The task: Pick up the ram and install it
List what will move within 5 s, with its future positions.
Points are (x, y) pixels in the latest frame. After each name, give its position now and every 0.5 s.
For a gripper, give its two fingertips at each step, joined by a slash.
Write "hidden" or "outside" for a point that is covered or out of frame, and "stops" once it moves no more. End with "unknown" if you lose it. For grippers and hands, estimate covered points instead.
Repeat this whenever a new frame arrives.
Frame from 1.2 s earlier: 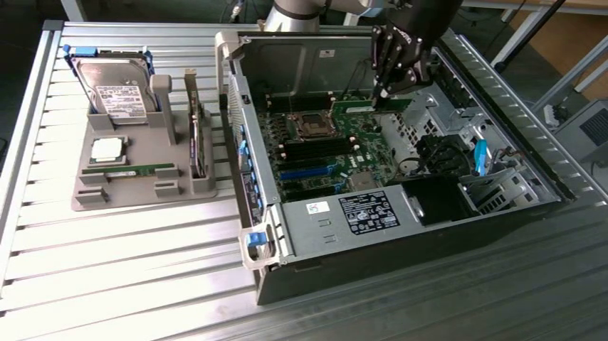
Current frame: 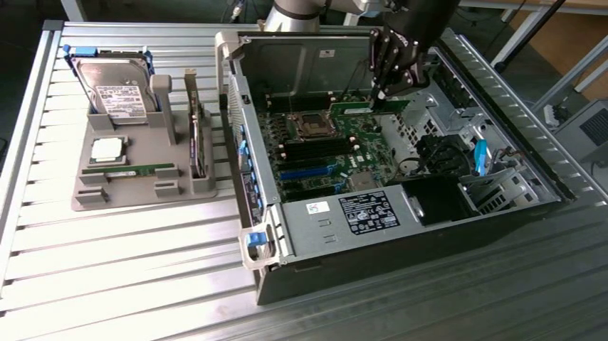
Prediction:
green RAM stick: (370, 108) (368, 109) (367, 111) (365, 112) (364, 114) (363, 116) (363, 117) (362, 118) stops
gripper: (374, 104)/(374, 105) (371, 105)/(372, 106) (370, 107)/(371, 108) (369, 109)/(370, 110) (369, 110)/(369, 111) (368, 112)/(368, 113) (367, 114)/(368, 115) (366, 116)/(367, 116) stops

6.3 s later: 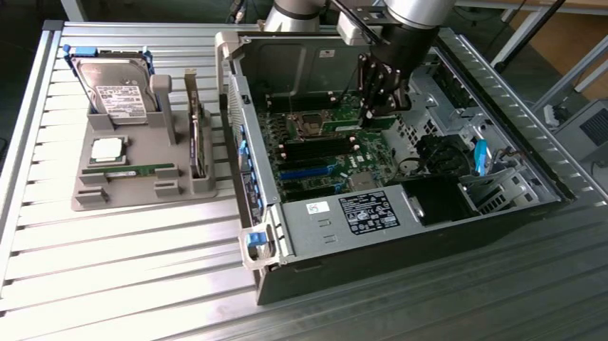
green RAM stick: (358, 125) (357, 127) (356, 128) (355, 130) (353, 132) (352, 133) (352, 134) (350, 136) (350, 136) stops
gripper: (363, 122)/(364, 123) (362, 124)/(363, 124) (360, 126)/(360, 127) (359, 127)/(360, 128) (358, 128)/(359, 129) (357, 130)/(357, 130) (357, 131)/(357, 131) (356, 132)/(356, 133) stops

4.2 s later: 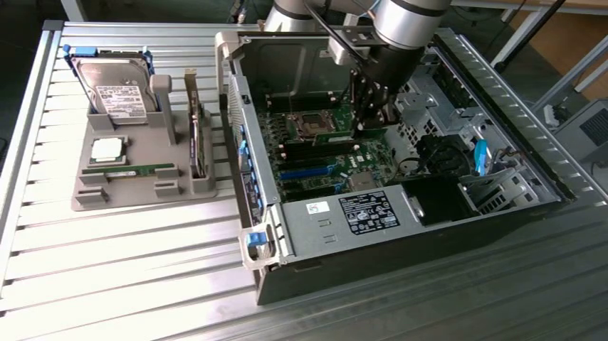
green RAM stick: (350, 136) (347, 138) (345, 139) (342, 140) (339, 141) (335, 141) (332, 141) (328, 142) (326, 143) stops
gripper: (355, 133)/(356, 134) (354, 134)/(355, 135) (352, 136)/(352, 136) (348, 137)/(349, 138) (343, 139)/(344, 139) (342, 139)/(342, 140) (339, 139)/(339, 140) (333, 138)/(334, 139) (331, 141)/(332, 141) stops

